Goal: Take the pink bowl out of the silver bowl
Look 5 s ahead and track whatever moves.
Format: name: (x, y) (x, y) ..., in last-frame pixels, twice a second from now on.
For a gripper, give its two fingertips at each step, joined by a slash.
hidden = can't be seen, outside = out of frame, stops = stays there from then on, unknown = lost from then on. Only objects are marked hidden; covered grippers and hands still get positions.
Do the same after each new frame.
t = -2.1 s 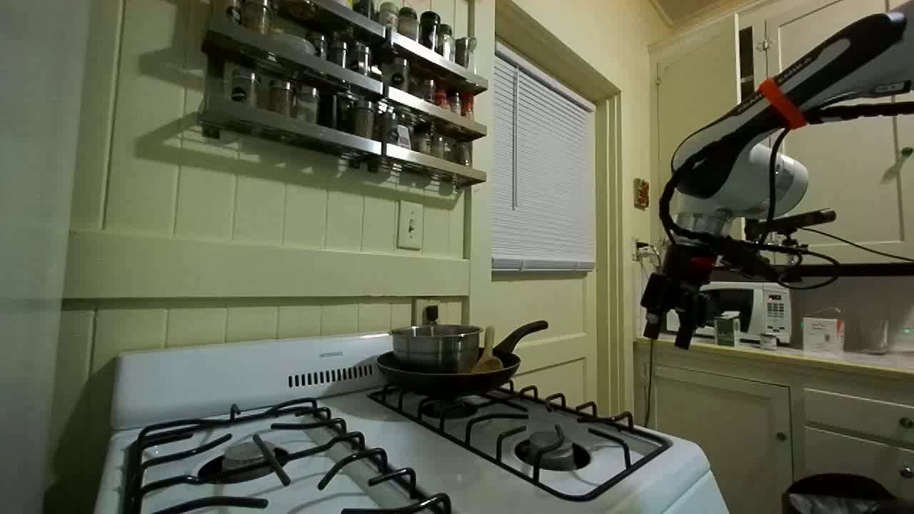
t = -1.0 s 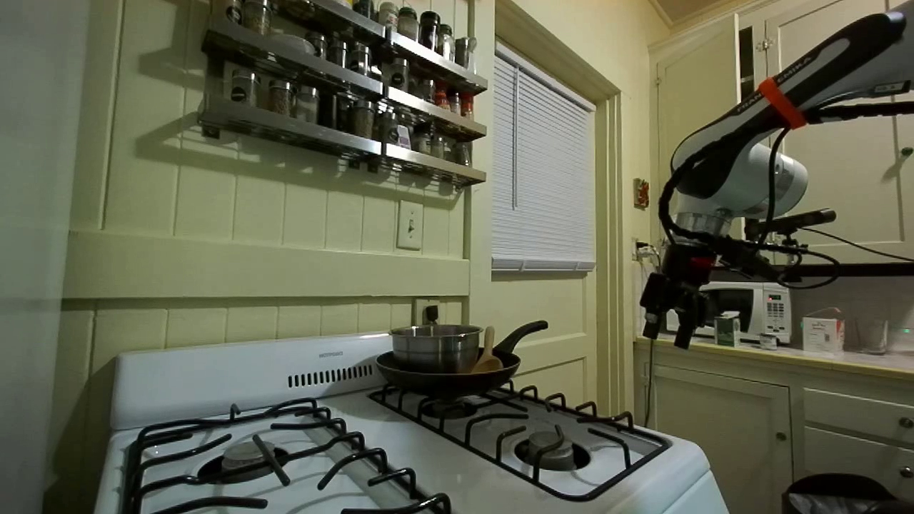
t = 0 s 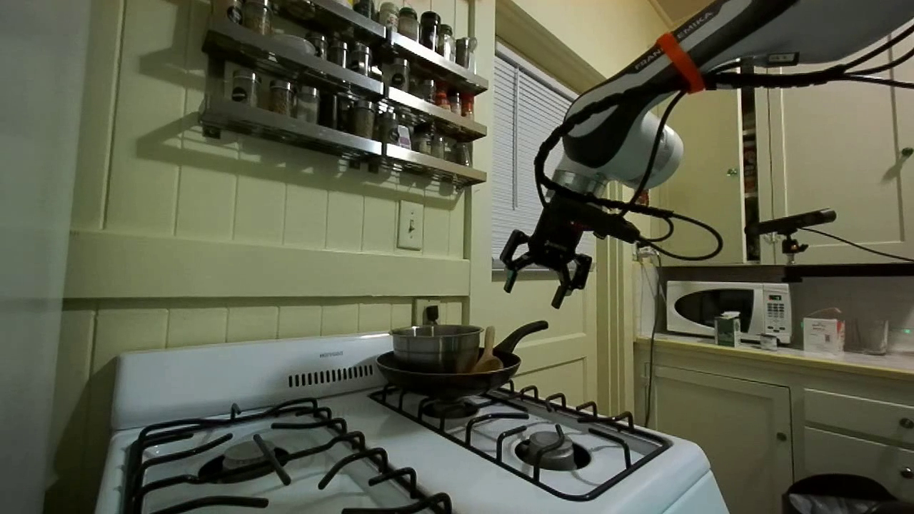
gripper: (553, 308)/(509, 294) (508, 292)/(464, 278) (497, 312)/(454, 300) (489, 330)/(448, 320) (484, 314)/(447, 311) (480, 312)/(444, 309) (460, 305)/(430, 304) (452, 328)/(432, 330) (458, 344)/(436, 348) (456, 348)/(436, 352) (447, 353)/(438, 355)

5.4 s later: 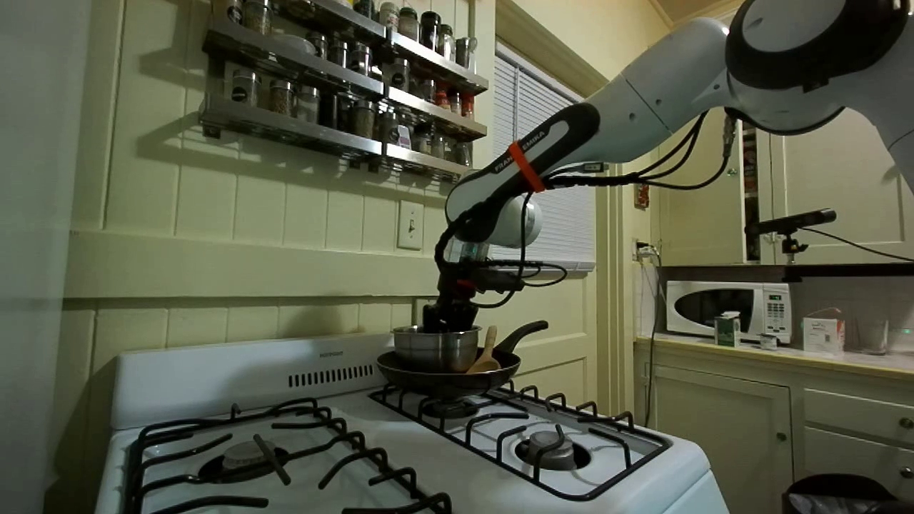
gripper: (450, 355)/(436, 358) (443, 338)/(424, 341) (448, 326)/(428, 334) (455, 338)/(438, 347) (461, 346)/(444, 357) (464, 350)/(448, 360) (466, 355)/(449, 366) (459, 361)/(449, 367) (439, 349)/(438, 350) (433, 347)/(432, 347) (441, 316)/(440, 316)

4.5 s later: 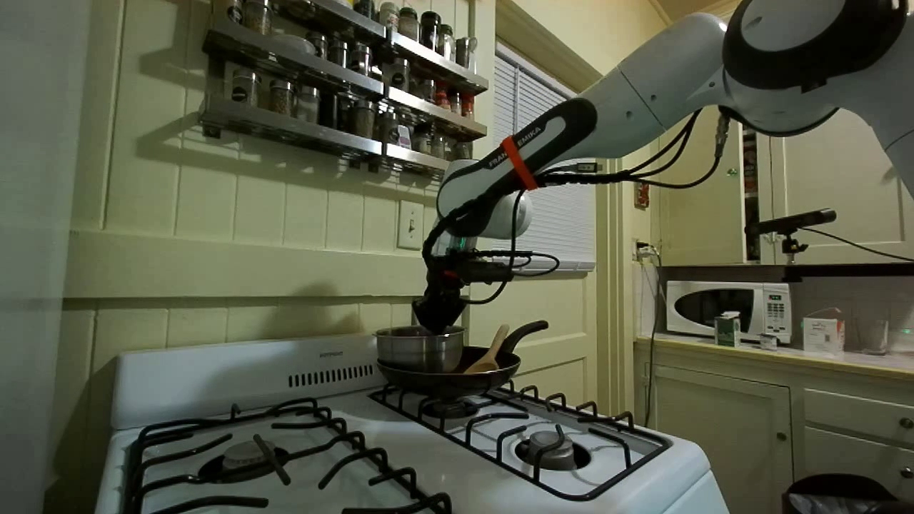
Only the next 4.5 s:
pink bowl: hidden (417, 303) (398, 314) (369, 331) (340, 348) (331, 370) (319, 417) (313, 454) (320, 464) (324, 470)
gripper: (433, 346)/(432, 347) (442, 312)/(441, 312) (417, 282)/(416, 282) (370, 313)/(368, 313) (368, 348)/(367, 347) (363, 363)/(361, 363) (348, 403)/(346, 403) (340, 436)/(339, 436) (343, 445)/(335, 448) (354, 384)/(333, 385)

